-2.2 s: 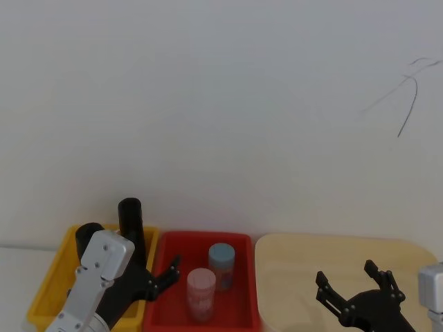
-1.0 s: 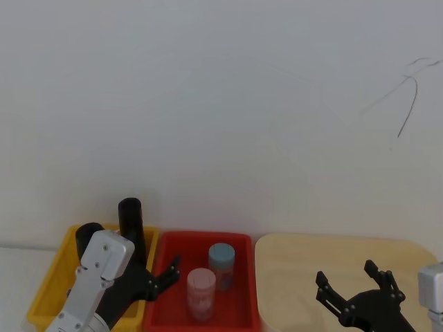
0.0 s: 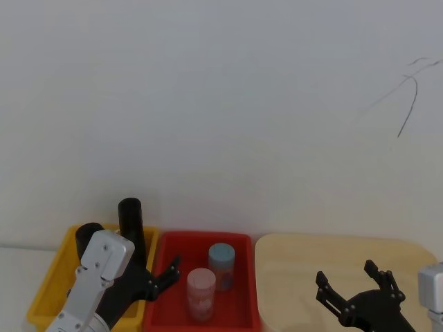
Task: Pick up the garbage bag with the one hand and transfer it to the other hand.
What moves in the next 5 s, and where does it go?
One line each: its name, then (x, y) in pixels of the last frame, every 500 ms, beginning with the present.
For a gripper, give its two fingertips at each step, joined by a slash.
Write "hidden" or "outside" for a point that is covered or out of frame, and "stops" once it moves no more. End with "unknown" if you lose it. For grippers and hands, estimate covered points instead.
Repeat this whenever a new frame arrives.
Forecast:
robot's left gripper: (135, 234)/(177, 258) (136, 233)/(178, 257) (135, 238)/(174, 265) (125, 240)/(163, 268) (100, 237)/(139, 264) (69, 236)/(110, 260) (51, 239)/(92, 259) (51, 237)/(91, 256) (62, 235)/(100, 255) (75, 233)/(112, 253) (87, 236)/(120, 254)

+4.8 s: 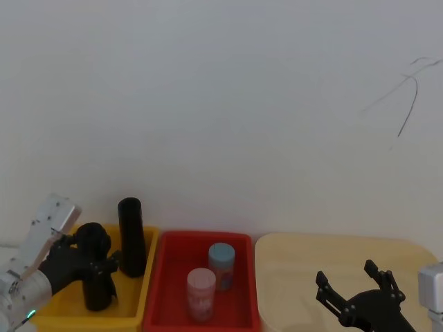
black garbage bag roll with red label: (96, 267) (98, 267) (102, 265) (114, 243) (125, 221) (154, 197) (193, 192) (225, 196) (242, 196) (245, 196) (248, 196)
robot's left gripper: (83, 234)/(119, 254) (93, 238)/(119, 252) (99, 241)/(114, 250) (107, 233)/(121, 241) (123, 192)/(136, 202) (147, 157)/(160, 167) (196, 164)/(208, 175) (231, 165)/(243, 177) (246, 165)/(257, 176) (250, 164)/(262, 176) (251, 164)/(263, 176)
robot's right gripper: (319, 274)/(365, 262) (319, 274)/(365, 262) (319, 274)/(365, 262) (319, 274)/(365, 262) (319, 274)/(365, 262) (319, 274)/(365, 262) (319, 274)/(365, 262) (319, 274)/(365, 262) (318, 274)/(365, 262) (307, 275)/(351, 257) (290, 262)/(330, 237)

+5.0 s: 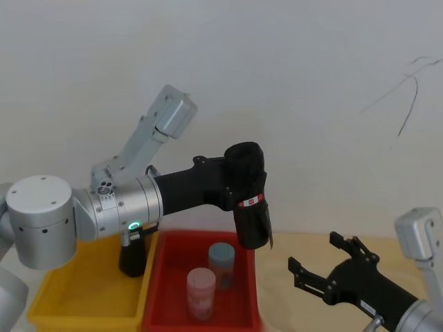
black garbage bag roll with red label: (248, 196) (248, 196) (248, 196) (246, 196) (244, 197) (243, 197) (241, 199) (240, 199) (243, 201) (253, 204) (269, 207)
robot's left gripper: (252, 164)/(263, 176) (252, 164)/(264, 176) (252, 164)/(264, 176) (252, 164)/(264, 176) (252, 164)/(264, 176) (252, 164)/(264, 176) (252, 164)/(264, 176) (252, 164)/(264, 176) (250, 161)/(268, 179) (243, 155)/(274, 186) (243, 158)/(272, 191)
robot's right gripper: (289, 261)/(329, 235) (270, 245)/(308, 217) (243, 233)/(280, 204) (222, 222)/(258, 194) (213, 220)/(249, 193) (209, 226)/(244, 199) (210, 224)/(238, 202) (213, 221)/(234, 205) (212, 221)/(233, 205) (223, 218)/(244, 203) (246, 214)/(268, 200)

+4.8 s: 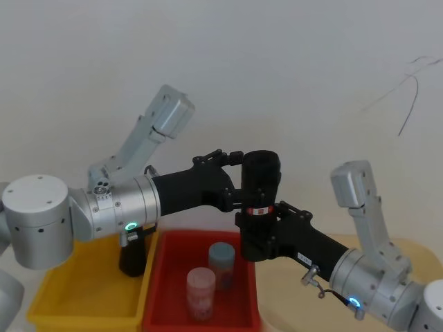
black garbage bag roll with red label: (260, 205) (283, 209) (307, 212) (347, 237) (359, 285) (362, 301) stops
robot's left gripper: (243, 156)/(273, 188) (239, 160)/(268, 192) (218, 151)/(249, 181) (184, 143)/(219, 169) (147, 142)/(185, 164) (130, 143)/(170, 164) (125, 144)/(165, 164) (124, 144)/(164, 164) (122, 145)/(163, 165) (103, 175)/(143, 194) (77, 202)/(117, 220)
robot's right gripper: (238, 216)/(259, 201) (258, 211)/(280, 198) (287, 215)/(310, 205) (327, 238)/(351, 230) (344, 255)/(376, 246) (346, 262)/(387, 251) (347, 262)/(389, 251) (332, 235)/(374, 221) (293, 232)/(333, 215) (252, 244)/(288, 223) (229, 251)/(263, 227)

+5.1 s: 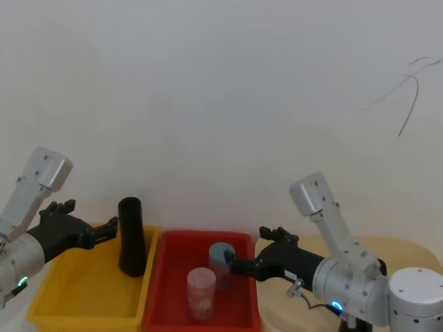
pink-lidded toothpick jar: (201, 294) (201, 294) (201, 294) (201, 294) (201, 294) (201, 294) (201, 294) (201, 294) (200, 294) (203, 283) (210, 266)
robot's left gripper: (74, 204)/(114, 223) (67, 210)/(108, 229) (65, 213)/(106, 231) stops
robot's right gripper: (225, 255)/(258, 231) (207, 280)/(239, 255) (195, 293)/(224, 266) (192, 293)/(219, 265) (189, 299)/(214, 270) (187, 296)/(212, 268) (183, 295)/(207, 268) (181, 297)/(205, 271) (184, 294)/(199, 276) (184, 291)/(199, 274) (193, 264)/(210, 249)

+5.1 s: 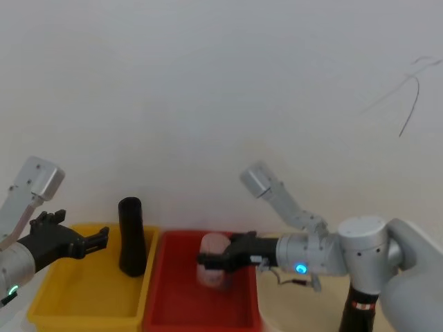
pink-lidded toothpick jar: (213, 260) (243, 224) (278, 213) (296, 235) (312, 259) (328, 281) (335, 290) stops
robot's left gripper: (65, 213)/(106, 231) (65, 213)/(106, 231) (65, 213)/(106, 231) (65, 213)/(106, 231) (65, 213)/(106, 231) (65, 213)/(106, 231) (68, 210)/(108, 229) (90, 186)/(129, 206) (124, 172)/(160, 193) (156, 179)/(189, 202) (167, 182)/(199, 206)
robot's right gripper: (197, 257)/(215, 241) (225, 217)/(244, 203) (263, 205)/(283, 192) (281, 232)/(301, 219) (278, 248)/(297, 235) (273, 256)/(300, 236) (272, 256)/(300, 235) (278, 234)/(309, 213) (289, 217)/(326, 195) (290, 216)/(331, 195) (291, 215)/(333, 195)

